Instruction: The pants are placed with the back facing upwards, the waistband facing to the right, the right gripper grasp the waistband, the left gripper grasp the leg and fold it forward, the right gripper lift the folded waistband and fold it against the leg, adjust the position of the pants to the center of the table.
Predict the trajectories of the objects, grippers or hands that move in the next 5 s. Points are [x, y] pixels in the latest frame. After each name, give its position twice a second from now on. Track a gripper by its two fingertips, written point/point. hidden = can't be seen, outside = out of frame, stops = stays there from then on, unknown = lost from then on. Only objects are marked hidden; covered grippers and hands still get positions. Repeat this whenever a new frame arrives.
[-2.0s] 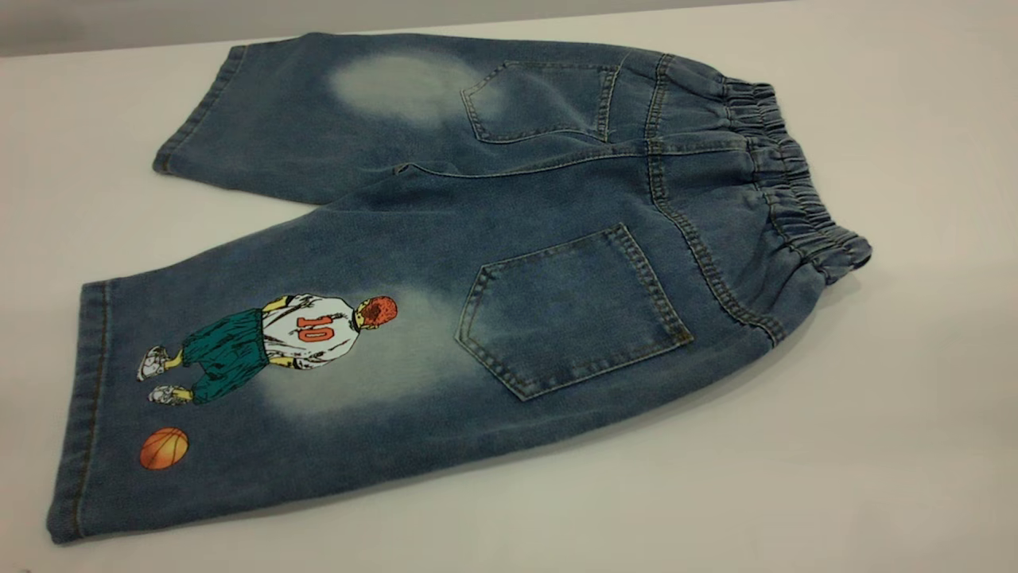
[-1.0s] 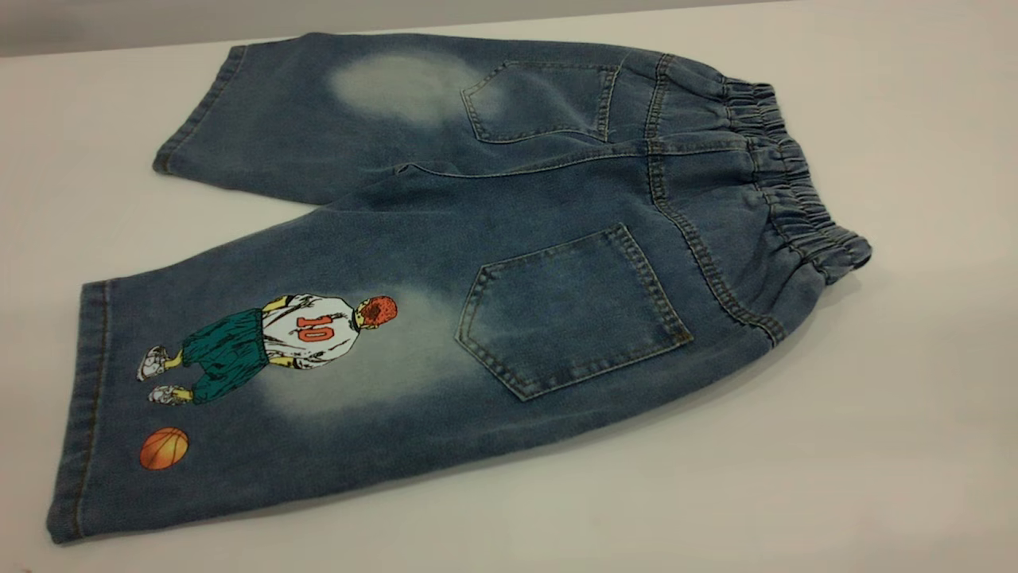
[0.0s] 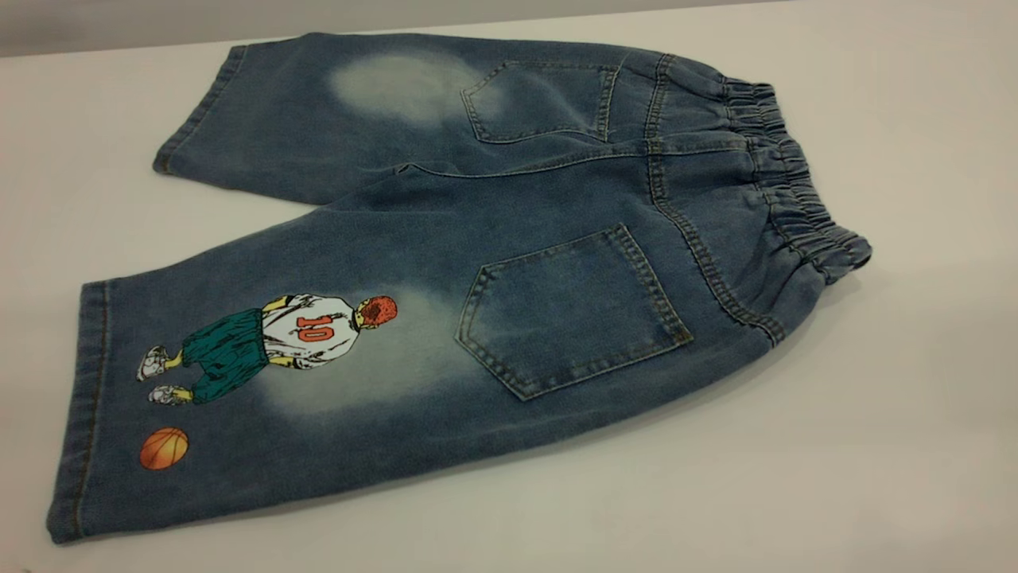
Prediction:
robot's right gripper: outside outside outside outside outside outside/[912, 57] [868, 104]/[898, 161] [885, 167]/[908, 225] [868, 218]/[889, 273] [853, 211]/[869, 266] [845, 211]/[854, 265]

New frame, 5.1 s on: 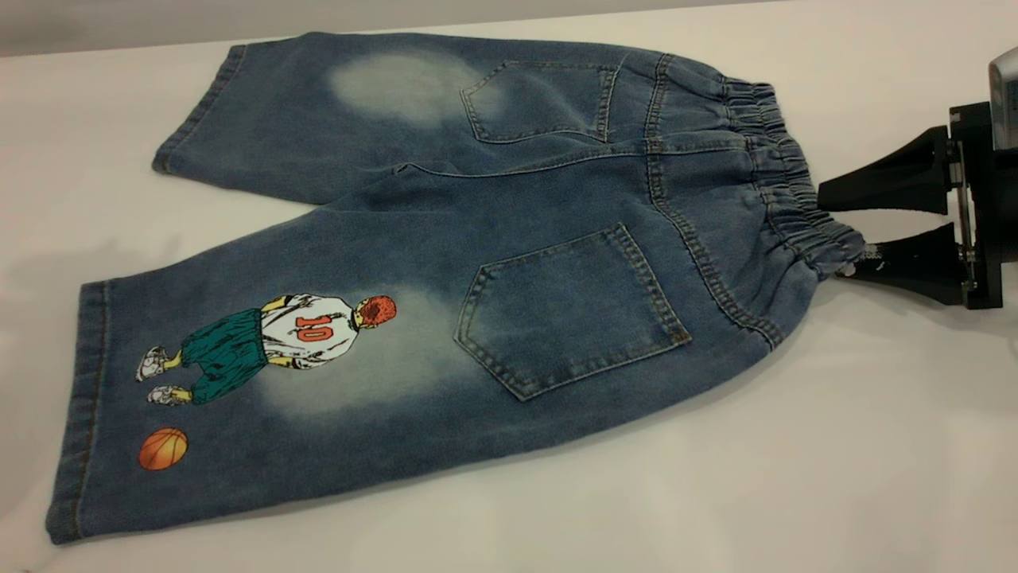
blue denim pants: [460, 267] [444, 267] [449, 269] [455, 271] [458, 271] [472, 270] [479, 269] stops
robot's left gripper: outside outside outside outside [22, 89]/[86, 82] [55, 232]/[112, 233] [104, 378]/[154, 399] [113, 500]/[168, 522] [115, 487]/[166, 514] [125, 542]/[175, 569] [135, 546]/[185, 571]
robot's right gripper: [845, 215]/[854, 265] [819, 256]/[822, 269] [831, 277]/[832, 280] [859, 216]/[861, 218] [868, 151]/[869, 154] [885, 152]/[887, 154] [889, 142]/[891, 144] stops

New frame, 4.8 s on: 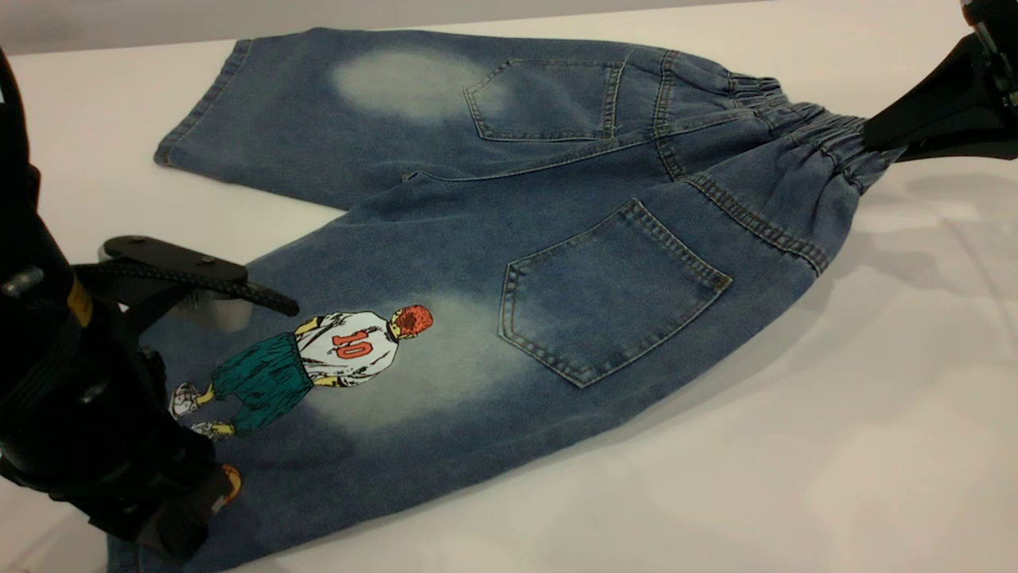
robot's left gripper: [136, 536]/[186, 563] [137, 558]/outside [154, 565]/outside outside outside outside outside outside outside [208, 560]/[209, 560] [74, 548]/[77, 554]

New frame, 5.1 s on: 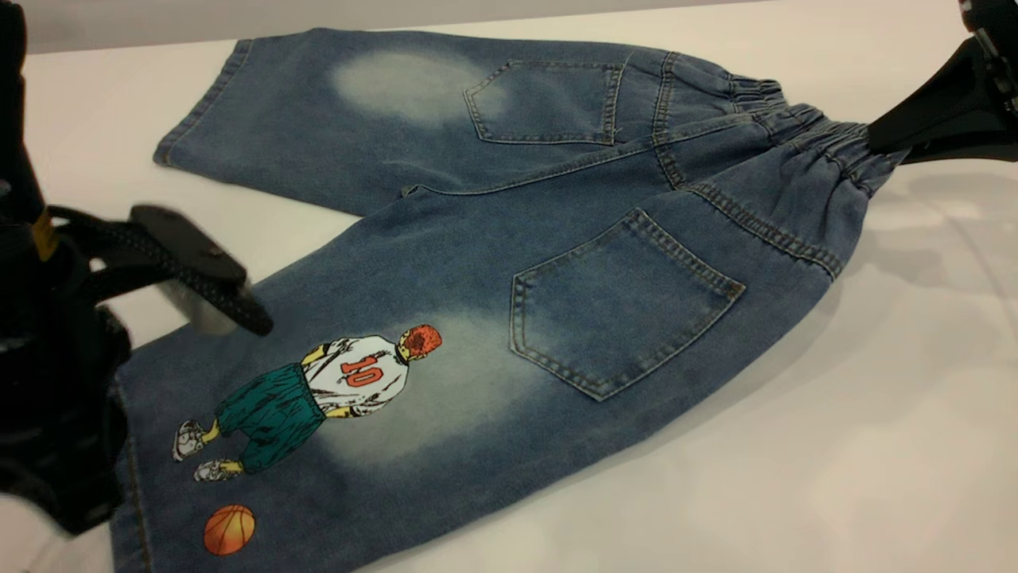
blue denim pants: [484, 283] [484, 283] [484, 283] [484, 283] [484, 283] [484, 283] [486, 282] [491, 272] [499, 226] [500, 178] [494, 137]
robot's left gripper: [77, 529]/[83, 541] [102, 514]/[147, 563] outside outside outside outside outside [181, 530]/[190, 537] [192, 350]/[202, 356] [226, 209]/[237, 215] [254, 79]/[266, 84]
robot's right gripper: [894, 147]/[896, 151] [894, 147]/[896, 151] [894, 147]/[896, 151] [894, 147]/[897, 151] [894, 147]/[897, 151] [894, 147]/[896, 151] [893, 147]/[896, 151] [894, 148]/[896, 151] [892, 87]/[894, 91] [889, 50]/[891, 54] [881, 13]/[883, 17]

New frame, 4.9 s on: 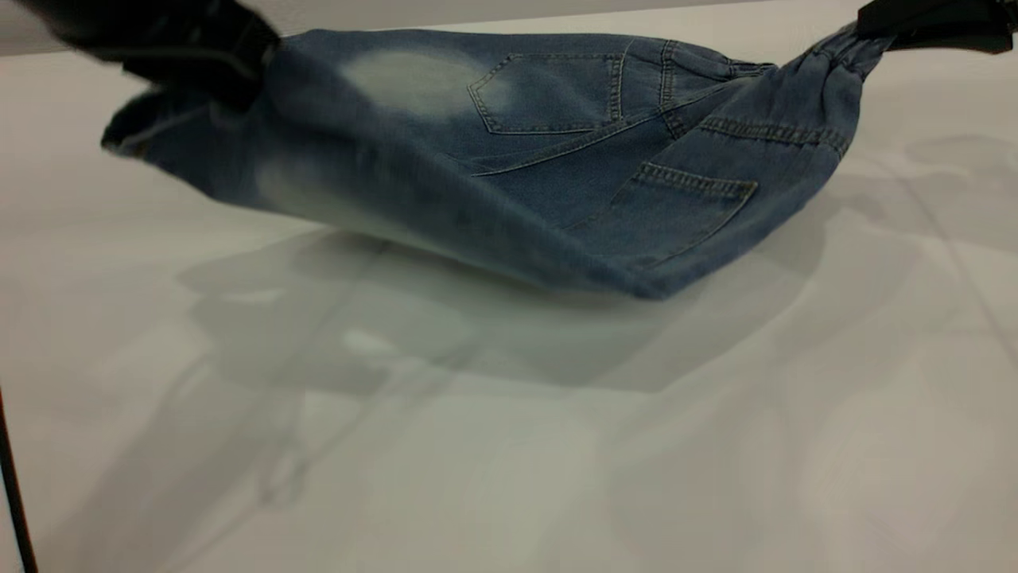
blue denim pants: [504, 146] [463, 107] [455, 94] [455, 95] [444, 87] [441, 88] [444, 96] [449, 104] [453, 113] stops
robot's left gripper: [248, 116]/[260, 122] [213, 18]/[226, 23] outside [245, 4]/[256, 9] [195, 15]/[205, 20] [189, 1]/[200, 5] [223, 31]/[232, 35] [230, 32]/[239, 38] [209, 10]/[250, 43] [205, 14]/[254, 38] [214, 12]/[263, 36]
robot's right gripper: [887, 31]/[889, 35] outside [838, 5]/[840, 9] [800, 31]/[803, 34] [815, 12]/[818, 15] outside/[827, 7] outside/[841, 15] outside/[841, 16] outside/[843, 21] outside/[920, 19] [865, 46]/[871, 102]

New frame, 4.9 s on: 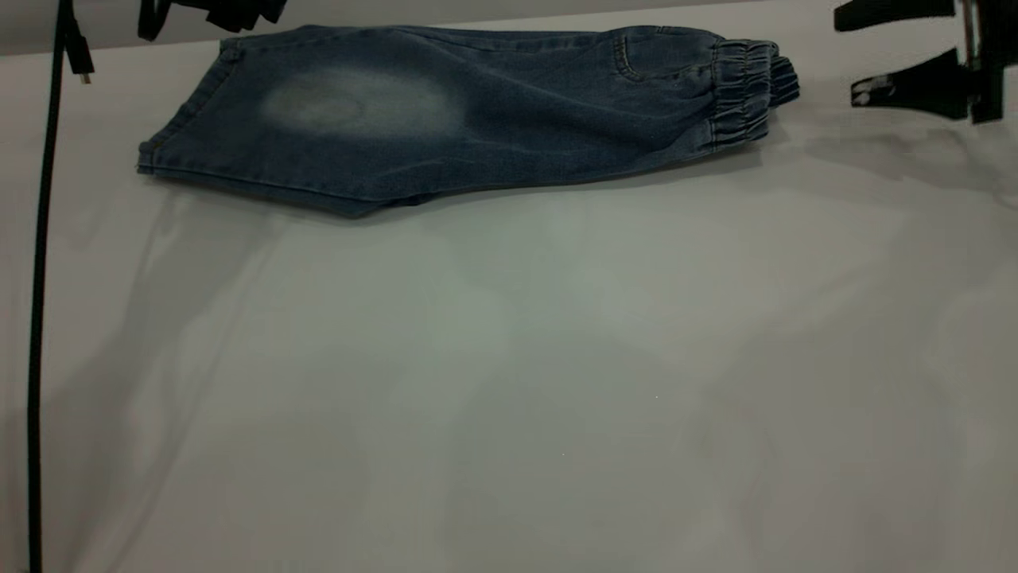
blue denim pants: [453, 113] [453, 113] [453, 113] [453, 112] [453, 111] [457, 109] [460, 106] [462, 103] [463, 101] [473, 91] [461, 88]
robot's left gripper: [214, 12]/[263, 36] [214, 12]/[263, 36] [215, 12]/[263, 36] [216, 11]/[264, 36] [256, 9]/[303, 35] outside outside/[455, 16] [474, 61]/[510, 77] [485, 93]/[519, 109] [487, 115]/[520, 131] [489, 124]/[522, 140]
robot's right gripper: [872, 33]/[879, 88] [844, 63]/[850, 119] [768, 100]/[785, 148] [731, 87]/[747, 135] [728, 95]/[734, 115] [746, 62]/[750, 70] [751, 60]/[755, 68] [751, 63]/[756, 71] [752, 53]/[757, 61] outside outside

